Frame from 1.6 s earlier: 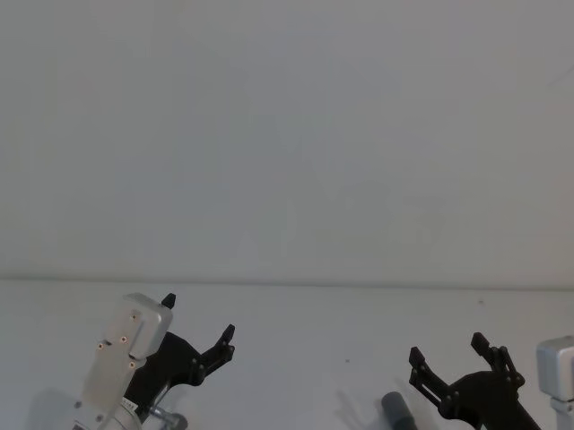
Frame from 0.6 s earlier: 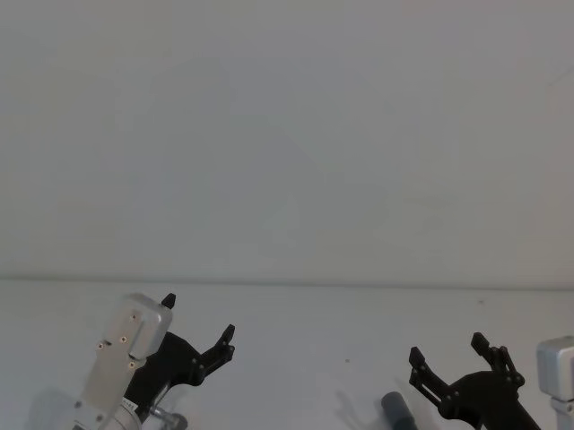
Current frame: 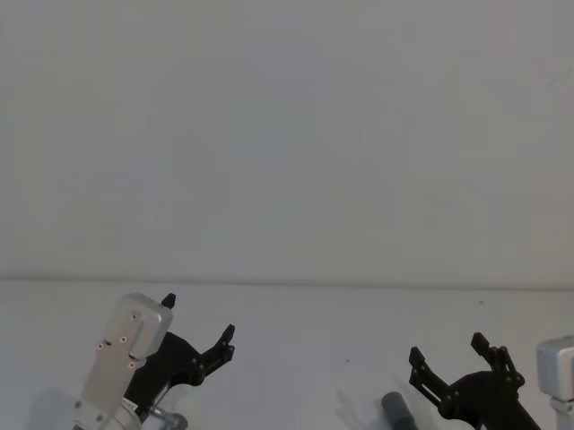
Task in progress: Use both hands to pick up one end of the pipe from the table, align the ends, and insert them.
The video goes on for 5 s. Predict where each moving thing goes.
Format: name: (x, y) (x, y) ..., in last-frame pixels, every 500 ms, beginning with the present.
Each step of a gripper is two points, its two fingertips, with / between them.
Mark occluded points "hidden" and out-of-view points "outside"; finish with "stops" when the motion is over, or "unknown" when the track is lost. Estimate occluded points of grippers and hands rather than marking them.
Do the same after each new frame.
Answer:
left gripper: (172, 295)/(232, 326) (172, 295)/(232, 326) (172, 295)/(232, 326) (172, 295)/(232, 326) (172, 295)/(232, 326) (172, 295)/(232, 326) (171, 304)/(232, 335) (157, 332)/(220, 358) (136, 367)/(202, 388) (117, 398)/(187, 412) (106, 423)/(174, 428)
right gripper: (414, 348)/(476, 334) (414, 348)/(476, 334) (414, 348)/(476, 334) (414, 348)/(476, 334) (414, 348)/(476, 334) (414, 348)/(476, 334) (413, 358)/(474, 341) (402, 385)/(461, 360) (388, 416)/(445, 383) (383, 427)/(440, 392) (381, 428)/(439, 395)

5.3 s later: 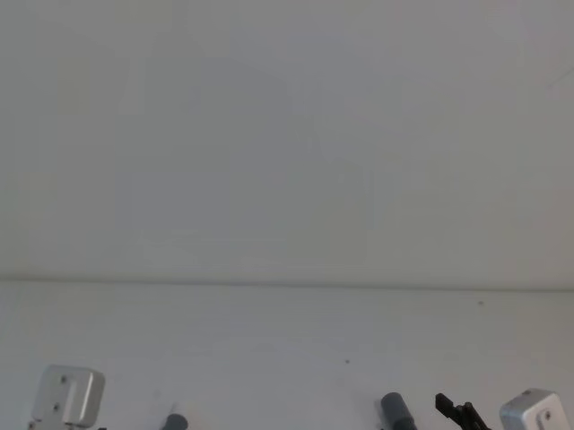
left gripper: (102, 428)/(170, 428) outside outside (120, 428)/(187, 428) (123, 426)/(192, 428) (126, 426)/(195, 428) (129, 428)/(197, 428) (131, 428)/(198, 428) outside outside outside

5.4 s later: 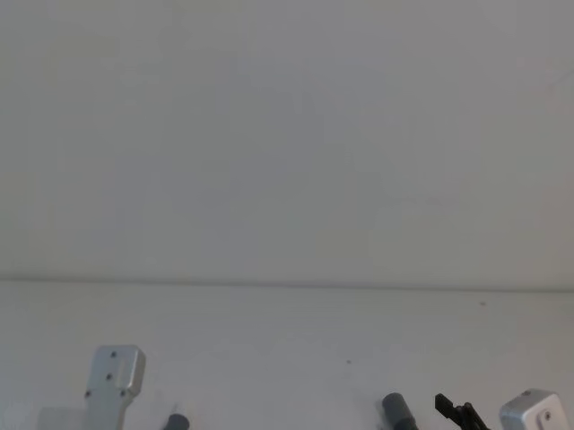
right gripper: (381, 428)/(439, 395) (383, 424)/(440, 390) (385, 418)/(442, 385) (395, 409)/(451, 381) (396, 417)/(452, 391) (392, 420)/(447, 395) (387, 423)/(442, 400) (387, 428)/(443, 406) (387, 428)/(442, 413) (388, 428)/(443, 418) (387, 428)/(442, 420)

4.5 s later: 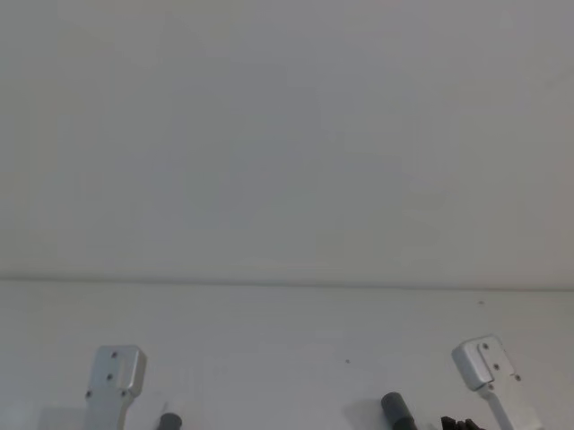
gray pipe with white connector: (170, 423) (170, 423) (170, 423) (170, 423) (170, 423) (170, 423) (170, 422) (170, 421) (178, 400) (179, 377) (187, 374)
gray pipe with socket: (399, 415) (400, 415) (398, 416) (397, 416) (399, 415) (399, 415) (400, 414) (401, 411) (401, 394) (394, 397) (392, 415)
left gripper: outside outside outside outside outside outside outside outside (165, 401)/(192, 405) (171, 365)/(196, 372) (183, 356)/(205, 372)
right gripper: (388, 428)/(443, 418) (387, 428)/(442, 420) (394, 428)/(433, 423) (404, 428)/(424, 426) (404, 428)/(424, 427) (404, 428)/(424, 427) (404, 428)/(424, 425) (404, 428)/(424, 422) (401, 410)/(419, 399) (396, 413)/(412, 399) (400, 428)/(415, 417)

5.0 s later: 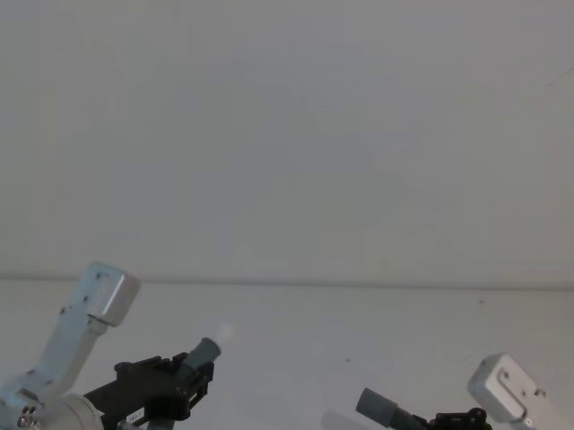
gray pipe with white connector: (187, 374) (206, 388) (225, 401) (244, 415) (254, 419) (264, 423) (274, 427) (271, 428) (267, 428) hidden hidden
gray pipe with socket: (392, 415) (385, 418) (379, 421) (372, 424) (360, 425) (348, 427) (335, 428) (329, 428) (322, 428) stops
left gripper: (183, 356)/(205, 372) (200, 370)/(220, 390) (218, 385)/(234, 408) (235, 400)/(248, 426) (241, 407)/(250, 428) (246, 414)/(251, 428) (252, 422)/(253, 428) (245, 424)/(246, 428) (239, 426)/(239, 428) (243, 428)/(242, 428) outside

